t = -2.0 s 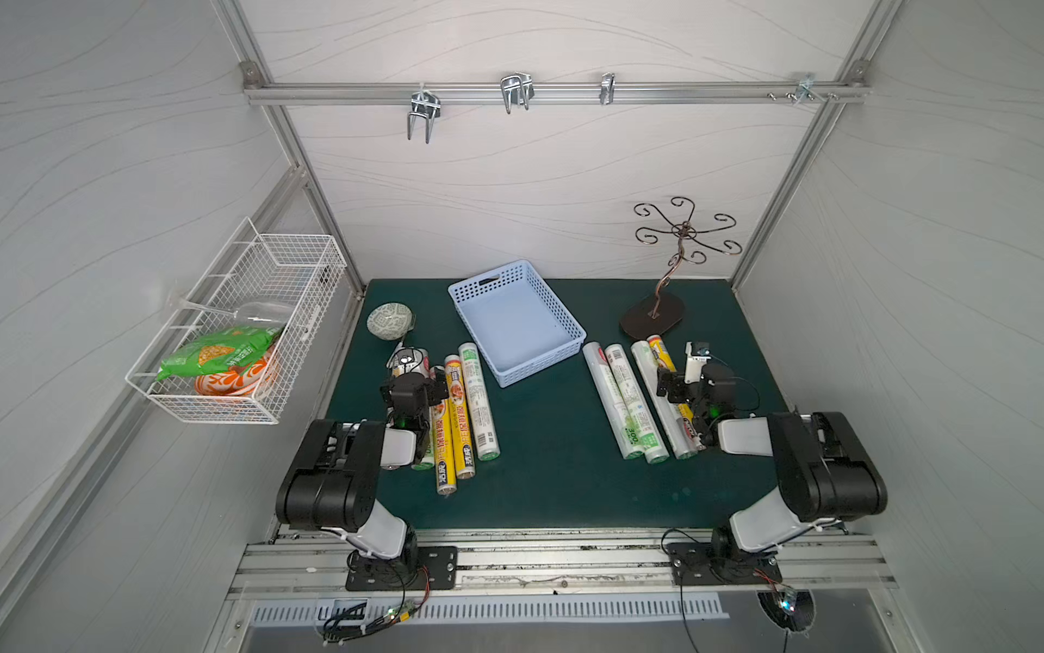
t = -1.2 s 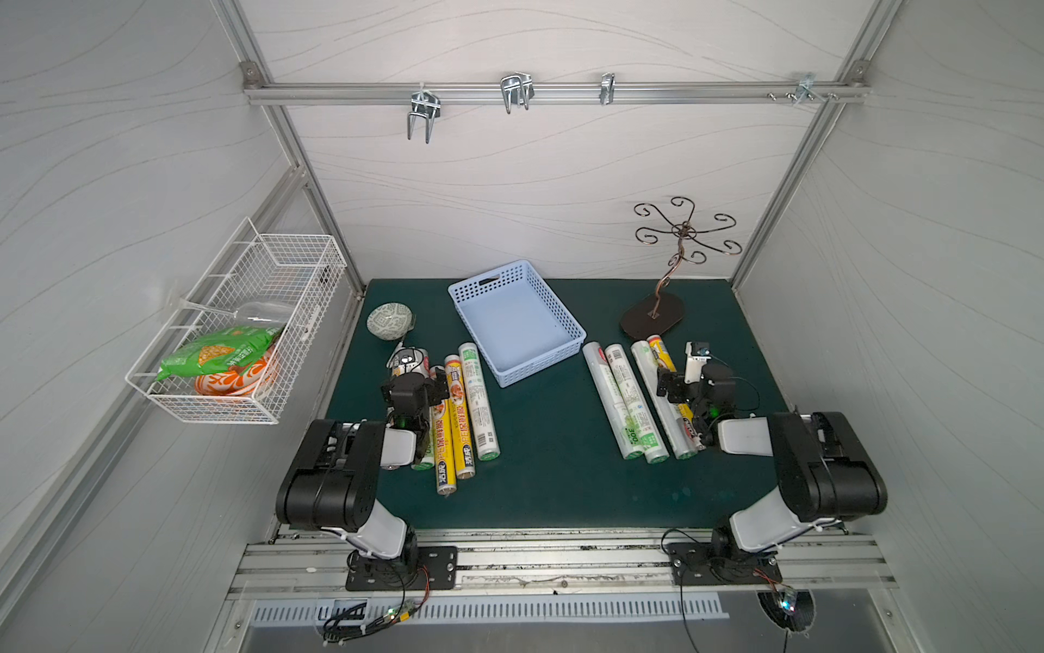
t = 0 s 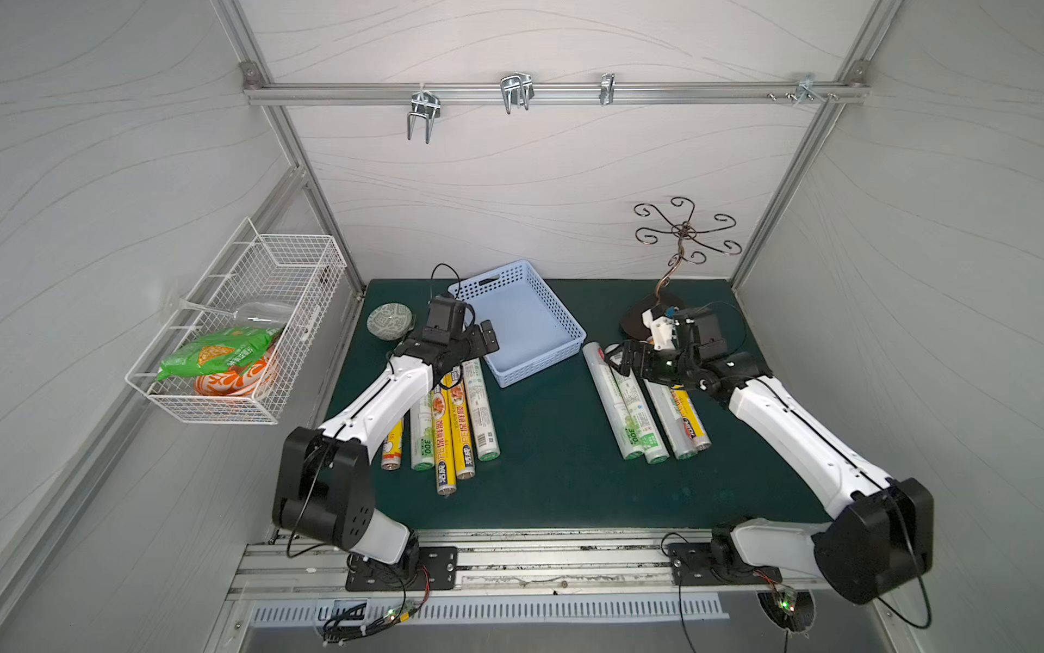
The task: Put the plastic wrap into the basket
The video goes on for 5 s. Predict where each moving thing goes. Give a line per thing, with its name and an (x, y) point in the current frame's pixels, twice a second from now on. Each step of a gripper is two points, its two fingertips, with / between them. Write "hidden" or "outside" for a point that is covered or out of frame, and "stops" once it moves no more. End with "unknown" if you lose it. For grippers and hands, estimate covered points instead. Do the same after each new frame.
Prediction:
blue plastic basket: (517, 322) (517, 322) (517, 322) (520, 326) (532, 340) (546, 372) (552, 389) (556, 397) stops
robot's left gripper: (458, 347)/(494, 334) (473, 345)/(499, 336) (473, 345)/(481, 342) (477, 344)/(479, 343) (485, 359)/(487, 359) (499, 389)/(501, 388) (503, 406)/(506, 406) (505, 411)/(508, 410) (494, 408)/(513, 406) (451, 387)/(483, 380) (445, 395)/(478, 387)
robot's right gripper: (606, 358)/(637, 366) (578, 393)/(611, 395) (583, 399)/(618, 400) (586, 402)/(622, 402) (593, 400)/(629, 401) (611, 395)/(645, 400) (618, 402)/(647, 406) (620, 403)/(644, 406) (615, 402)/(638, 404) stops

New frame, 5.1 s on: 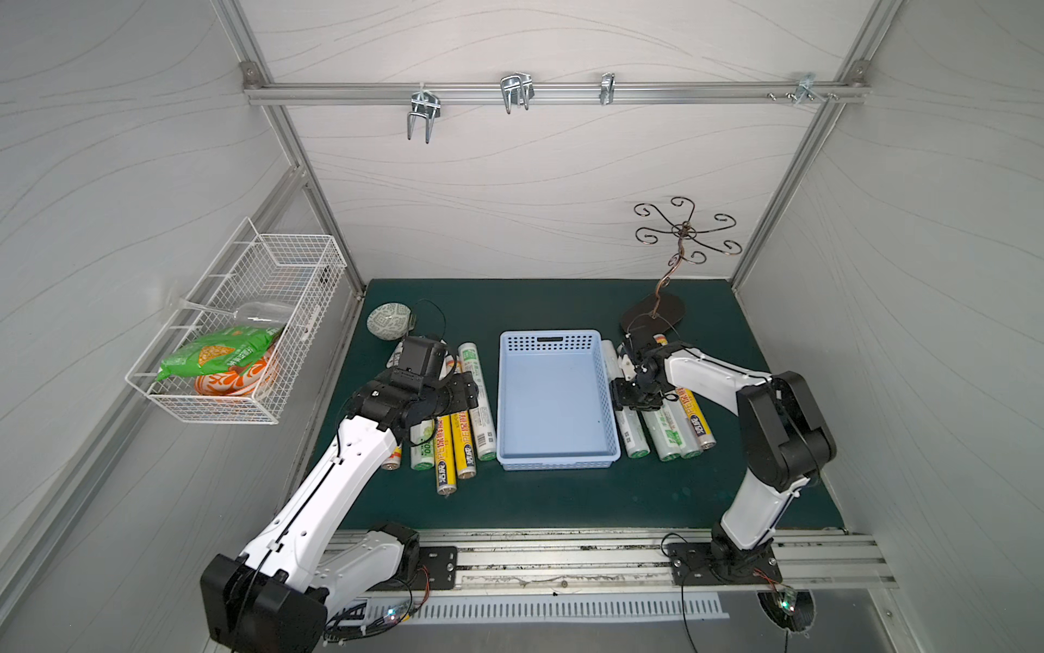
white and green wrap roll: (623, 398) (623, 398) (629, 388) (621, 374) (596, 384) (585, 394) stops
robot's left gripper: (445, 397)/(477, 389) (445, 398)/(478, 390) (442, 400)/(475, 392) (434, 397)/(469, 388) (427, 394)/(465, 385) (425, 393)/(464, 385) (423, 394)/(462, 385) (424, 399)/(463, 390) stops
robot's right gripper: (611, 407)/(634, 408) (612, 408)/(631, 409) (624, 403)/(644, 403) (604, 378)/(624, 380) (583, 394)/(604, 397) (574, 401)/(595, 403) (570, 398)/(591, 399) (570, 405)/(590, 406) (570, 403)/(596, 403) (574, 396)/(601, 395) (577, 391)/(605, 390)

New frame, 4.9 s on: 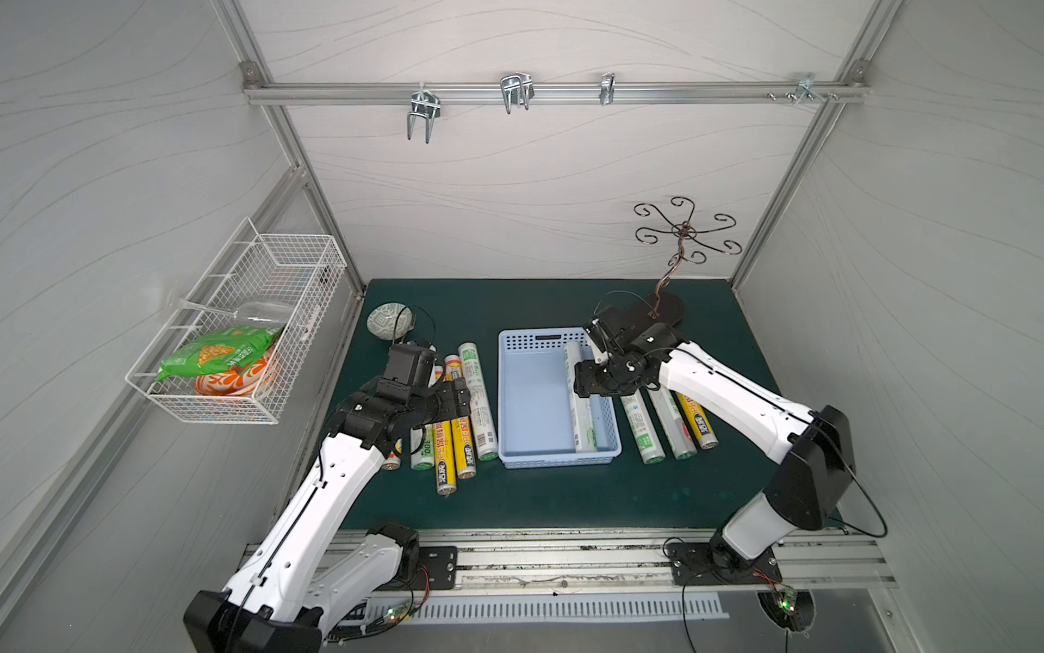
white and green wrap roll: (478, 400) (478, 400) (478, 400) (478, 400) (478, 400) (478, 400) (480, 400) (482, 400) (503, 390) (528, 379) (550, 375)
robot's left gripper: (429, 403)/(469, 394) (434, 401)/(473, 391) (451, 401)/(482, 392) (463, 405)/(491, 396) (468, 406)/(494, 398) (470, 405)/(496, 398) (475, 404)/(497, 399) (476, 403)/(495, 398) (477, 373)/(499, 369) (514, 371)/(536, 368) (540, 378)/(561, 375)
robot's right gripper: (575, 389)/(603, 388) (594, 397)/(622, 398) (609, 400)/(635, 404) (612, 403)/(638, 407) (613, 404)/(639, 409) (612, 405)/(637, 410) (611, 404)/(636, 410) (616, 401)/(641, 409) (630, 398)/(654, 407) stops

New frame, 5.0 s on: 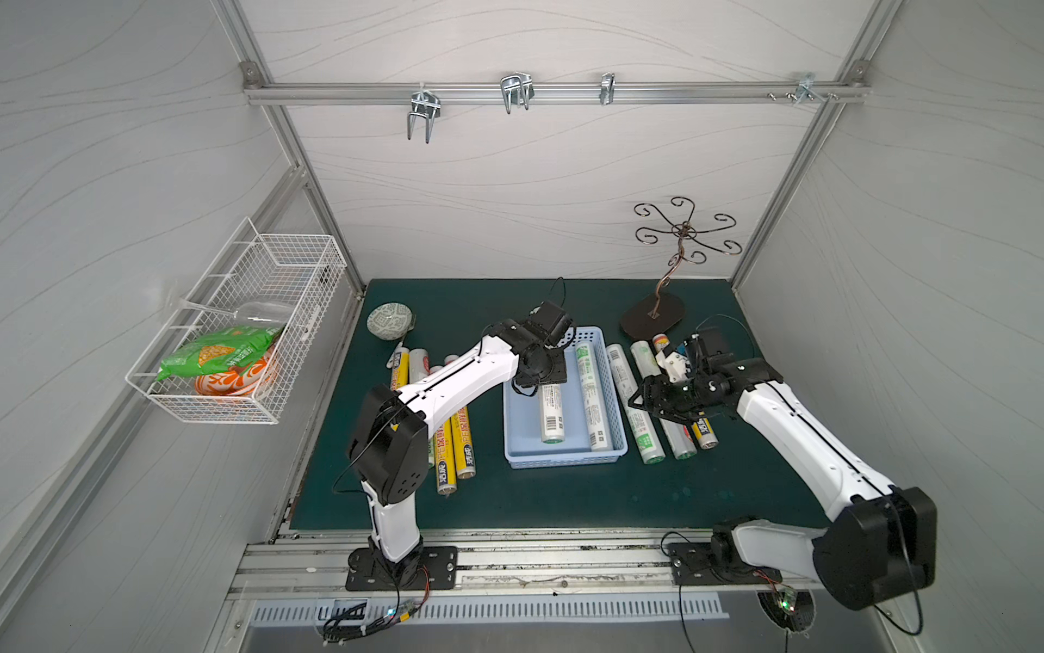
white and green wrap roll: (550, 375) (561, 390) (566, 393) (572, 395) stops
robot's left gripper: (540, 378)/(561, 375) (553, 390)/(574, 388) (559, 399)/(579, 396) (562, 402)/(586, 398) (563, 392)/(592, 386) (546, 368)/(585, 365) (492, 372)/(538, 372) (439, 383)/(489, 385) (421, 387)/(472, 387) stops

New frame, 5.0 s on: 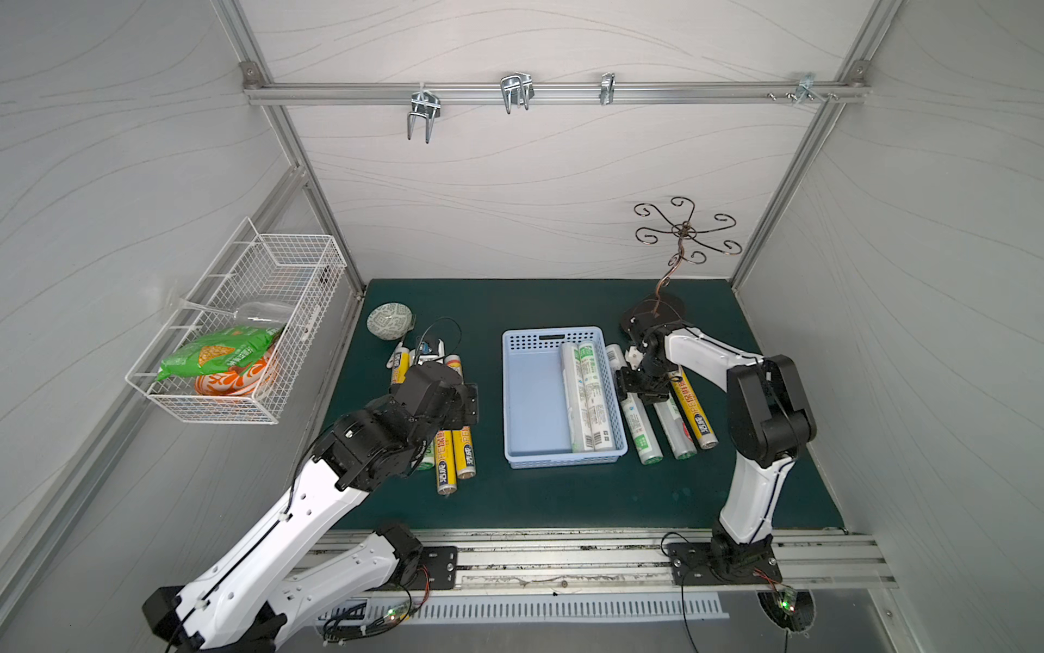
white and green wrap roll with red logo: (633, 402) (633, 399) (633, 397) (634, 372) (614, 368) (592, 370) (570, 381) (563, 389) (561, 391) (556, 393) (550, 394)
robot's right gripper: (616, 401)/(643, 403) (620, 400)/(639, 402) (622, 395)/(641, 397) (623, 368)/(643, 372) (604, 362)/(623, 367) (580, 366)/(599, 371) (559, 378)/(578, 383) (550, 387)/(569, 391) (551, 385)/(570, 389) (544, 393)/(563, 395) (540, 396)/(558, 398)

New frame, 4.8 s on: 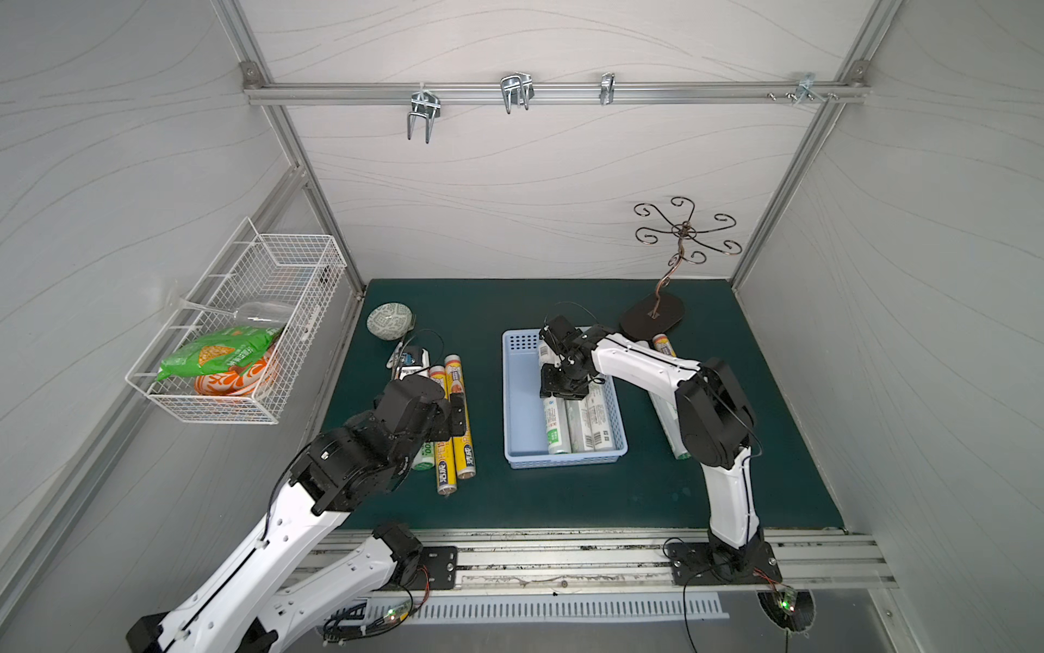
white and green wrap roll with red logo: (553, 393) (543, 395) (529, 397) (519, 398) stops
robot's left gripper: (408, 399)/(460, 397) (408, 399)/(460, 397) (410, 399)/(462, 397) (419, 403)/(468, 400) (428, 412)/(473, 405) (440, 413)/(478, 404) (449, 415)/(482, 407) (450, 419)/(481, 410) (452, 424)/(480, 416) stops
robot's right gripper: (541, 395)/(560, 398) (531, 396)/(553, 400) (528, 387)/(552, 391) (552, 376)/(575, 381) (602, 378)/(626, 385) (620, 383)/(643, 390) stops

